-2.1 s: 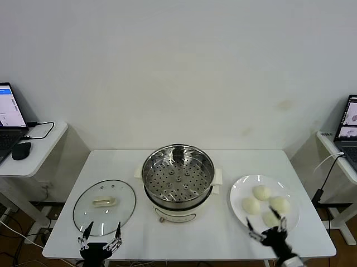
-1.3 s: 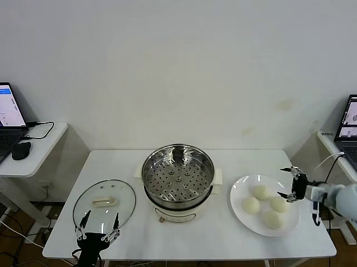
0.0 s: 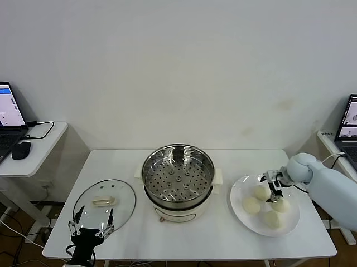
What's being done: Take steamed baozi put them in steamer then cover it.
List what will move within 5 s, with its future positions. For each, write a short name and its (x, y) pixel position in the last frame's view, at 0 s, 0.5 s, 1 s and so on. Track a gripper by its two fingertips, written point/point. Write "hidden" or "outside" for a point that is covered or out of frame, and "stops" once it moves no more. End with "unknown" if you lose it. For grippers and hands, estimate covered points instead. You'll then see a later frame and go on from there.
white baozi: (262, 193) (261, 191) (265, 188) (263, 170) (231, 149) (191, 151) (179, 158) stops
robot's left gripper: (85, 205)/(113, 208) (84, 205)/(112, 208) (84, 204)/(112, 207) (85, 202)/(113, 205) (81, 200)/(109, 203) (79, 199)/(107, 202) (79, 197)/(107, 200) (79, 196)/(107, 198) (79, 193)/(108, 195) (82, 190)/(110, 194) (83, 192)/(110, 195)
robot's right gripper: (262, 184)/(266, 202) (259, 184)/(263, 199) (263, 182)/(266, 195) (258, 158)/(262, 172) (215, 139)/(221, 152) (179, 150)/(189, 161) (172, 158)/(184, 165) (171, 156)/(188, 164) (184, 144)/(199, 160) (237, 156)/(246, 177) (255, 182)/(263, 203)

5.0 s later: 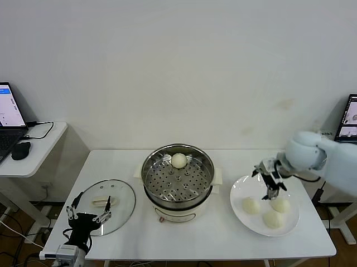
white baozi: (251, 205) (251, 205) (251, 205) (252, 201) (248, 186) (211, 172) (173, 159) (161, 176) stops
robot's left gripper: (83, 192)/(110, 195) (81, 194)/(108, 197) (81, 193)/(108, 197) (81, 193)/(108, 197) (82, 191)/(109, 195) (80, 188)/(108, 191) (75, 188)/(104, 191) (74, 189)/(103, 192) (74, 189)/(103, 192) (75, 188)/(103, 192) (80, 190)/(107, 193)
robot's right gripper: (255, 183)/(263, 205) (256, 195)/(263, 215) (251, 196)/(257, 215) (252, 198)/(255, 211) (252, 162)/(254, 176) (207, 137)/(209, 152) (171, 157)/(173, 172) (161, 170)/(162, 184) (161, 168)/(161, 182) (175, 153)/(176, 173) (228, 161)/(235, 183)

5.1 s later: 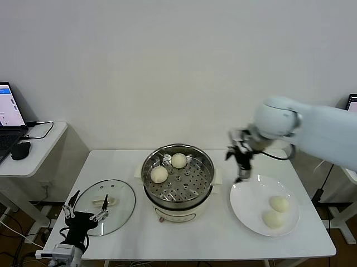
white baozi: (273, 220) (273, 220) (273, 220) (273, 212) (272, 200) (272, 188) (244, 164) (205, 162) (184, 177) (177, 187) (176, 190)
robot's left gripper: (80, 190)/(108, 194) (82, 193)/(110, 196) (81, 194)/(109, 197) (80, 194)/(108, 197) (81, 193)/(109, 197) (81, 191)/(109, 195) (82, 189)/(110, 193) (78, 188)/(106, 191) (76, 187)/(105, 190) stops
robot's right gripper: (239, 165)/(246, 187) (272, 192)/(281, 215) (279, 207)/(287, 230) (273, 210)/(281, 231) (273, 212)/(278, 226) (274, 189)/(278, 203) (239, 147)/(243, 162) (195, 158)/(203, 171) (176, 177)/(190, 185) (170, 187)/(185, 192) (169, 178)/(190, 185)

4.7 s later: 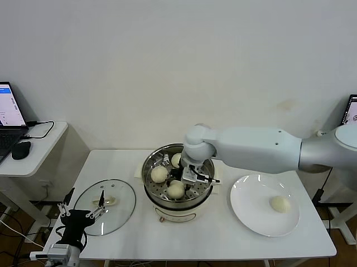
white baozi: (280, 204) (280, 204) (280, 204) (280, 204) (280, 204) (280, 204) (280, 204) (281, 203) (276, 178) (233, 150) (203, 161)
robot's left gripper: (75, 187)/(104, 190) (75, 185)/(104, 188) (79, 182)/(107, 186) (83, 185)/(111, 189) (80, 187)/(109, 191) (80, 186)/(108, 190) (79, 187)/(108, 190) (80, 186)/(109, 190) (84, 184)/(112, 189) (87, 182)/(114, 186) (82, 183)/(110, 187)
robot's right gripper: (168, 186)/(186, 191) (178, 167)/(198, 178) (230, 154)/(243, 173) (269, 177)/(279, 197) (284, 191)/(292, 212) (284, 194)/(291, 214) (280, 195)/(286, 213) (282, 198)/(286, 211) (274, 170)/(277, 184) (231, 145)/(233, 160) (198, 156)/(199, 170)

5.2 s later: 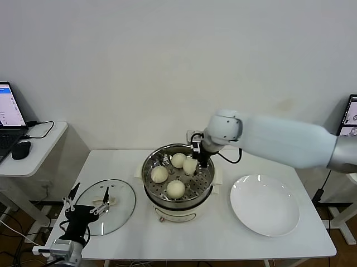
white baozi: (191, 166) (193, 172) stops
robot's left gripper: (80, 182)/(109, 186) (80, 182)/(108, 186) (80, 182)/(108, 186) (80, 184)/(108, 188) (78, 188)/(106, 191) (67, 192)/(92, 200) (85, 201)/(95, 214) (95, 194)/(102, 206) (98, 183)/(103, 196) (99, 183)/(102, 191) (100, 186)/(100, 187)
robot's right gripper: (195, 161)/(196, 175) (197, 167)/(198, 182) (200, 159)/(200, 179) (201, 148)/(194, 168) (219, 138)/(202, 154) (279, 185)/(255, 191) (304, 202)/(278, 203) (311, 211)/(283, 210) (312, 215)/(285, 213) (309, 216)/(282, 214) (305, 215)/(279, 214)

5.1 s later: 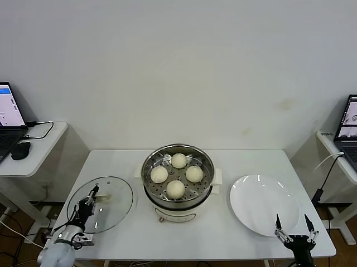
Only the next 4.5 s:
glass lid with cream handle: (100, 205) (90, 189) (105, 170) (140, 166) (169, 169) (177, 171) (178, 173) stops
robot's left gripper: (98, 185)/(99, 186) (81, 168)/(82, 169) (99, 145)/(100, 147) (141, 138)/(141, 140) (170, 141)/(170, 143) (177, 146)/(178, 147) (178, 147)/(178, 149) (179, 149)/(179, 151) (177, 147)/(178, 153) (168, 149)/(177, 166)
robot's right gripper: (305, 215)/(278, 214) (299, 214)/(273, 214) (292, 213)/(266, 214) (283, 212)/(258, 214) (278, 213)/(254, 215) (277, 213)/(252, 215) (276, 214)/(251, 216) (275, 214)/(251, 216) (273, 214)/(249, 217) (272, 214)/(248, 217)

